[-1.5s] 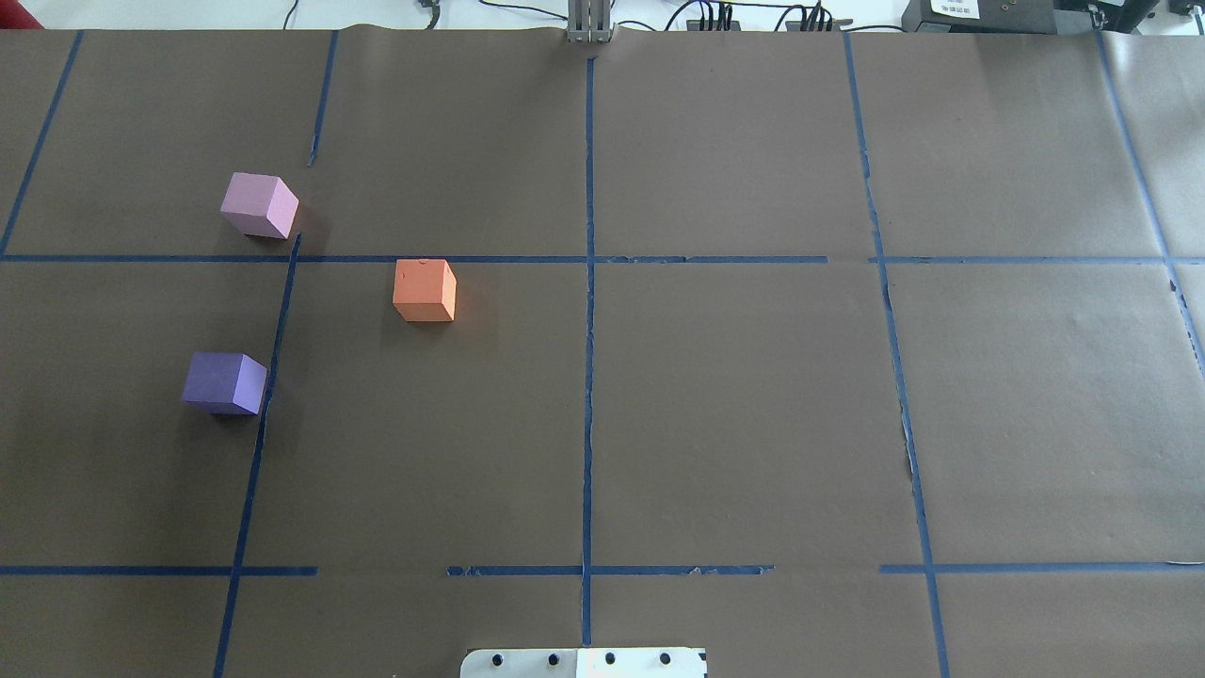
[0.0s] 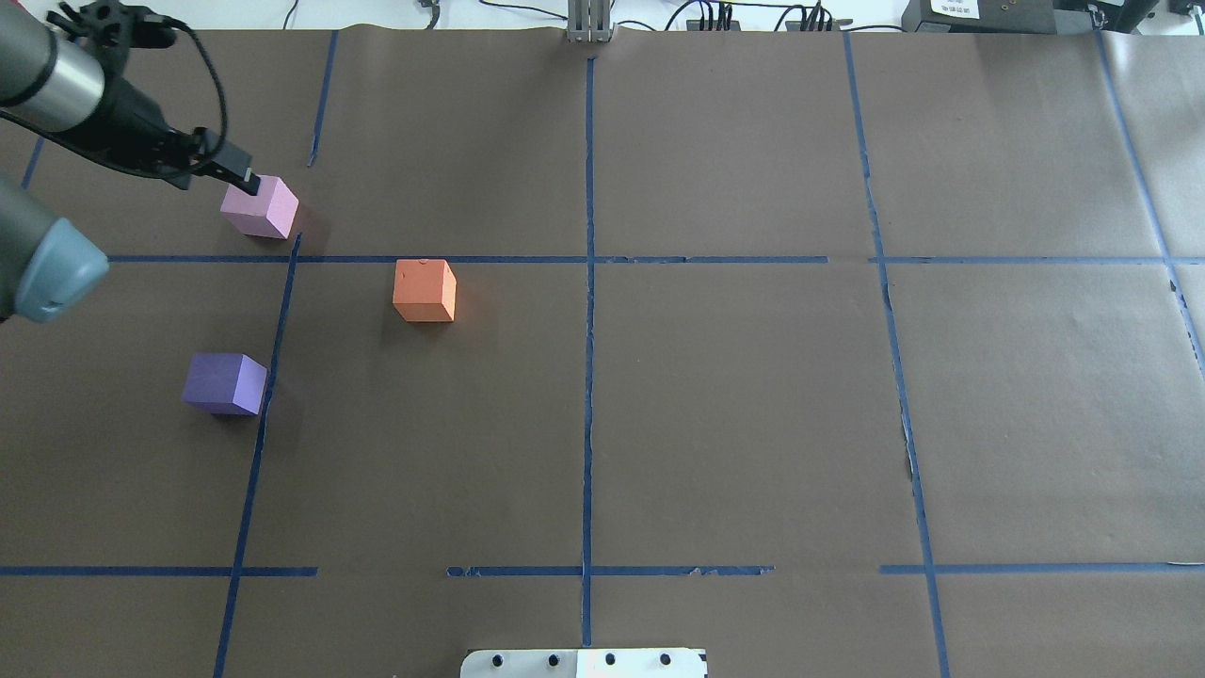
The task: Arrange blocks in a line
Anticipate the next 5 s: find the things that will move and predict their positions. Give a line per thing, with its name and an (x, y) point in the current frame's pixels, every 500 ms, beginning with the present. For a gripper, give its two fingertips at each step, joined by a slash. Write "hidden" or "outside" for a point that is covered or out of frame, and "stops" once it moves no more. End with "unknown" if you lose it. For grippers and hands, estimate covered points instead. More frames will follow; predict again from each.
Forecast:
orange block: (424, 290) (424, 290) (424, 290) (410, 288) (351, 281) (292, 273) (245, 285) stops
robot's left gripper: (190, 183)/(255, 190) (342, 246)/(409, 240) (372, 264)/(438, 256) (387, 292)/(449, 287) (393, 298)/(434, 294) (293, 276)/(334, 276) (222, 292)/(264, 293) (208, 295)/(262, 296) (161, 248)/(233, 244) outside/(49, 181) outside

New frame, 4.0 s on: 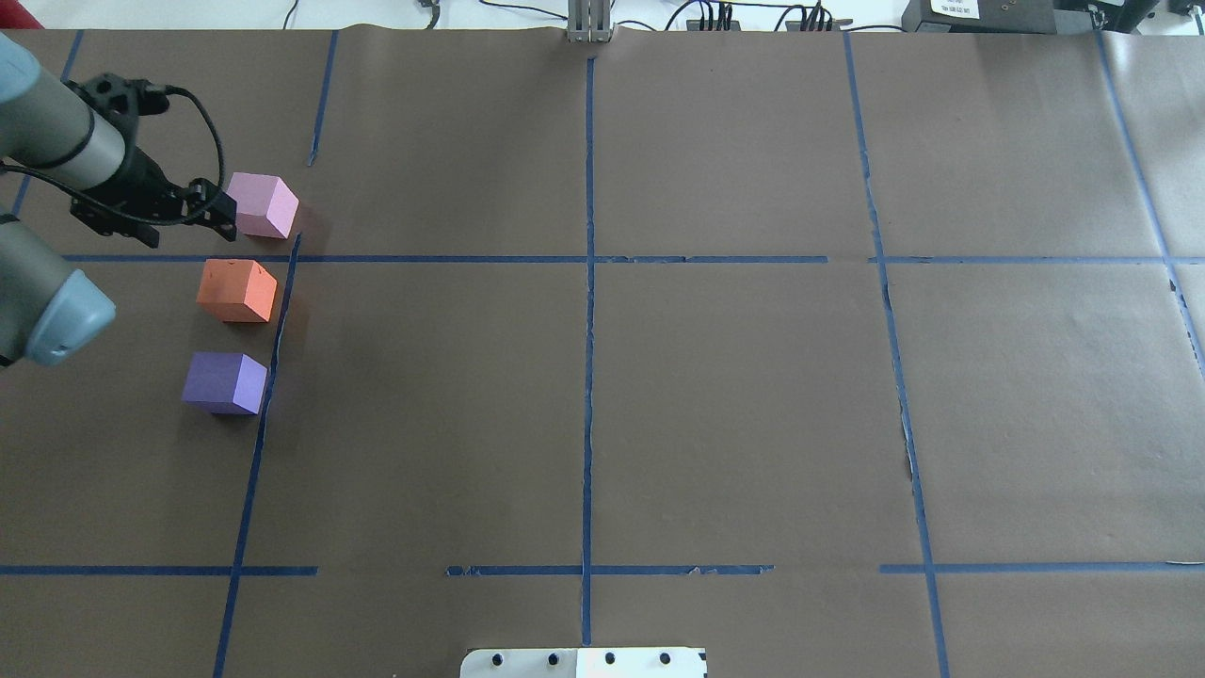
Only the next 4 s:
robot's left gripper: (158, 245)/(230, 241) outside/(41, 181) outside outside stops

